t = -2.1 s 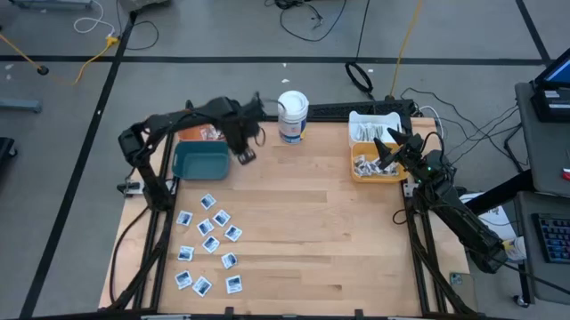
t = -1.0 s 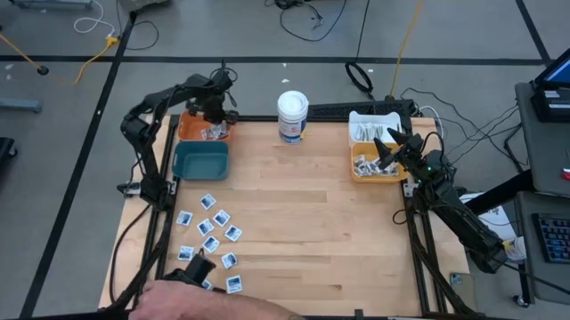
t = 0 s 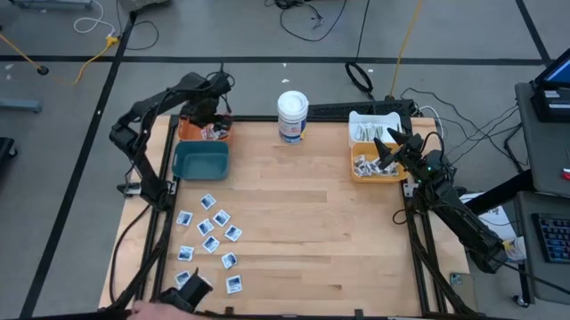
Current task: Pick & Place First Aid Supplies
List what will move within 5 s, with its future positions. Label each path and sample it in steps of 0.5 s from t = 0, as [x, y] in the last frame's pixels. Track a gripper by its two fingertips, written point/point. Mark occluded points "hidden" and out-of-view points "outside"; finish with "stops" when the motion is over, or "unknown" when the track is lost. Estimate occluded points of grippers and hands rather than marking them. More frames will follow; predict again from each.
robot's left gripper: [203, 130]/[215, 133] [218, 147]/[225, 157] [229, 181]/[227, 195] [231, 208]/[228, 223] [236, 224]/[232, 238] [240, 225]/[237, 239] [241, 233]/[241, 235] [244, 218]/[244, 219] [228, 184]/[228, 184] [211, 157]/[211, 157] [215, 159]/[215, 159]

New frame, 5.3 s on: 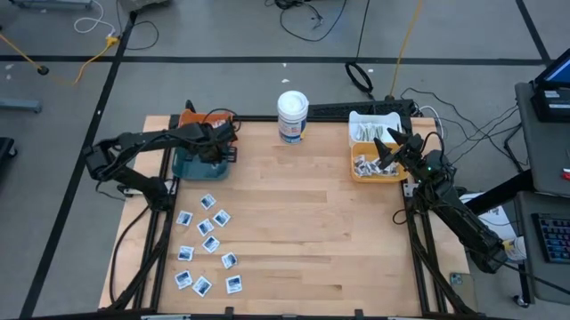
blue and white wipe packet: [221, 218] [221, 218] [221, 218] [221, 218] [221, 218] hidden [216, 220] hidden hidden [211, 184] [202, 163]
robot's left gripper: [215, 159]/[216, 159] [207, 159]/[219, 160] [212, 175]/[219, 182] [214, 193]/[219, 202] [214, 207]/[219, 215] [222, 218]/[227, 226] [222, 221]/[225, 226] [222, 219]/[222, 219] [219, 203]/[219, 203] [214, 182]/[214, 182] [203, 160]/[203, 160]

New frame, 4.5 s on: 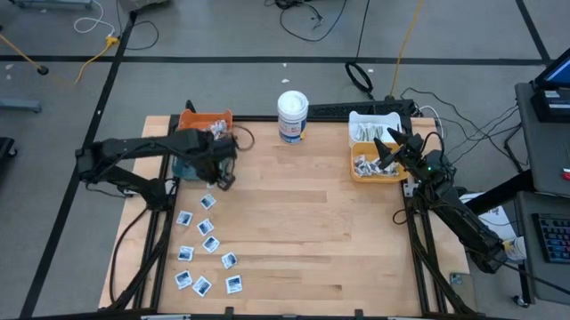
blue and white wipe packet: [211, 184] [202, 163] [207, 166] [208, 168] hidden hidden hidden hidden [209, 168] stops
robot's left gripper: [214, 182]/[214, 182] [203, 160]/[203, 160] [209, 165]/[209, 165] [209, 165]/[210, 165] [204, 165]/[216, 167] [206, 178]/[214, 184] [210, 207]/[216, 214] [212, 237]/[218, 247] [224, 254]/[230, 264] [230, 259]/[235, 268] [234, 263]/[235, 263]

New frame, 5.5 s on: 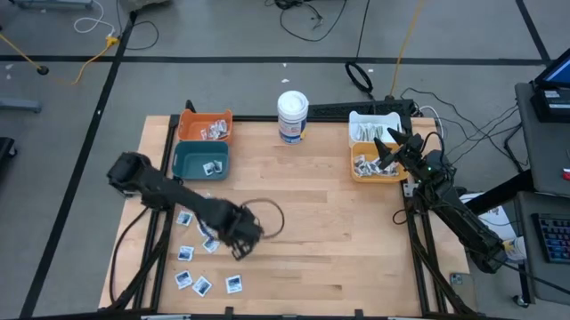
robot's left gripper: [233, 238]/[233, 238] [221, 205]/[221, 205] [207, 165]/[207, 165] [209, 164]/[210, 164] [212, 165]/[214, 165] [209, 164]/[220, 167] [208, 168]/[216, 176] [218, 204]/[221, 216] [209, 236]/[211, 249] [224, 264]/[225, 280] [232, 278]/[234, 293]

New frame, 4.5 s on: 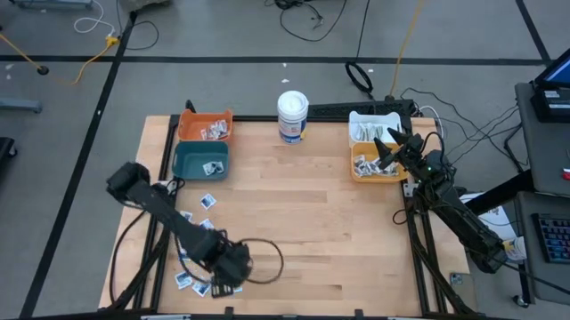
blue and white wipe packet: [233, 284] hidden hidden hidden hidden hidden hidden [208, 165] stops
robot's left gripper: [222, 262]/[224, 277] [232, 278]/[234, 293] [233, 278]/[236, 292] [238, 285]/[239, 289] [240, 274]/[240, 274] [239, 241]/[239, 241] [220, 189]/[220, 189] [206, 160]/[206, 160] [212, 160]/[212, 160] [212, 159]/[219, 161] [206, 162]/[216, 163]

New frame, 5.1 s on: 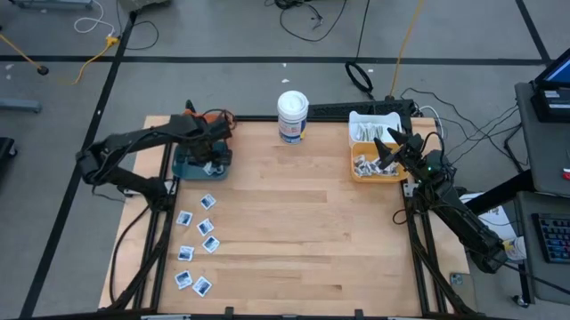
blue and white wipe packet: [208, 201] [208, 201] [208, 201] [207, 201] [207, 203] hidden hidden hidden hidden [204, 164] [205, 164]
robot's left gripper: [204, 167]/[215, 167] [198, 184]/[209, 185] [200, 198]/[211, 200] [206, 206]/[216, 207] [207, 205]/[214, 206] [208, 209]/[208, 209] [200, 202]/[200, 202] [198, 182]/[198, 182] [198, 173]/[198, 173] [204, 166]/[205, 166] [202, 160]/[213, 161]

